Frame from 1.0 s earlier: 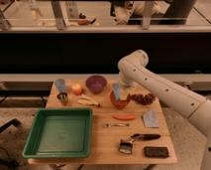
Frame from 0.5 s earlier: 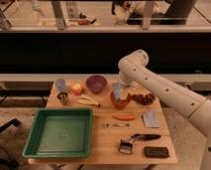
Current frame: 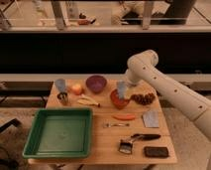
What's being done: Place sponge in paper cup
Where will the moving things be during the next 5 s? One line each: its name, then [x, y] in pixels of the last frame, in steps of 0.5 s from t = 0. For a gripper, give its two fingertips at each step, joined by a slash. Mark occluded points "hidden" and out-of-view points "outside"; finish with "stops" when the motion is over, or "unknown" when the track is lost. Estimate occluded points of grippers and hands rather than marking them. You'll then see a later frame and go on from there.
blue sponge: [121, 90] [134, 88] [136, 81] [136, 76] [135, 76] [134, 73] [134, 72] [132, 72] [133, 71] [134, 72] [134, 72]
robot's right gripper: [125, 88]/[125, 87] [138, 87]/[138, 86] [138, 79]/[138, 78] [139, 75]/[139, 74] [136, 75]/[136, 74] [137, 72]/[136, 70] stops

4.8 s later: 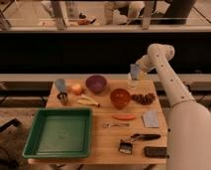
blue sponge: [135, 72] [134, 72] [136, 72] [135, 72] [135, 72] [134, 72] [134, 73] [135, 73] [134, 72] [133, 75] [133, 76]
robot's right gripper: [137, 71]/[137, 69] [136, 71]/[136, 70] [137, 71]/[137, 70] [137, 71]/[137, 70] [137, 72]/[137, 71] [137, 72]/[137, 71] [137, 72]/[137, 71] [137, 75]/[137, 68] [137, 80]/[136, 63] stops

